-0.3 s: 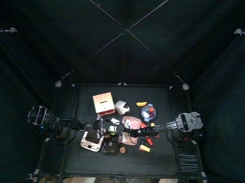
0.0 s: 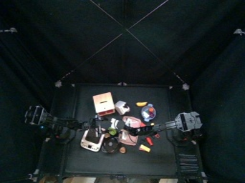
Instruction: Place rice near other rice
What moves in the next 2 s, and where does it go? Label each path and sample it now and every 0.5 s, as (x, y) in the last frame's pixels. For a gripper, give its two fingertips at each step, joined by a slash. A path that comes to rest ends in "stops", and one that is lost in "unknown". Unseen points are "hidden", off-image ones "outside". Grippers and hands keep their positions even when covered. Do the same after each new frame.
robot's left gripper: (110, 120)/(111, 129) (104, 117)/(105, 126) stops

